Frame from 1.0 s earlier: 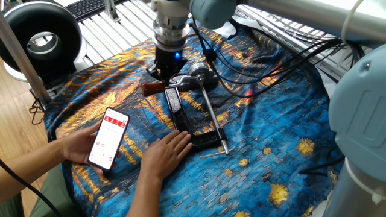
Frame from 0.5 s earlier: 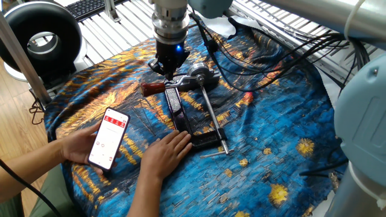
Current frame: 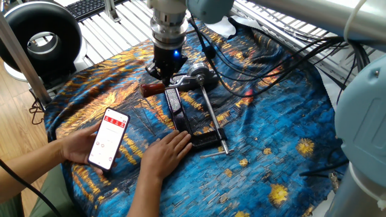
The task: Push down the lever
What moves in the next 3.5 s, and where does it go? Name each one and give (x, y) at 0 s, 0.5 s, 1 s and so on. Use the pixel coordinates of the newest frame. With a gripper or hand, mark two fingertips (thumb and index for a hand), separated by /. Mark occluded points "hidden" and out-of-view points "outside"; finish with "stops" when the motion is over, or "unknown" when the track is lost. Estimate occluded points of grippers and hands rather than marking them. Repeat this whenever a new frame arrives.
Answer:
metal lever with brown wooden handle: (169, 86) (169, 89) (169, 92) stops
black smartphone: (109, 139) (109, 139) (109, 139) (109, 140) (108, 140) (108, 143) (108, 143) (91, 147)
human hand on the left: (103, 121)/(123, 139) (103, 121)/(123, 139) (103, 121)/(123, 140) (102, 122)/(122, 141) (101, 123)/(122, 142) (102, 125)/(119, 146) (102, 125)/(118, 146) (84, 128)/(101, 147)
human hand on the right: (159, 140)/(177, 131) (159, 140)/(177, 131) (159, 140)/(177, 131) (156, 137)/(176, 128) (153, 134)/(175, 125) (110, 134)/(118, 119) (114, 133)/(121, 123) (119, 137)/(126, 128)
gripper: (166, 84)/(166, 84) (166, 88)/(167, 88) (165, 91)/(165, 91) (164, 92)/(164, 91) (166, 89)/(166, 89) (174, 78)/(175, 78) (171, 67)/(172, 67) (184, 56)/(184, 56)

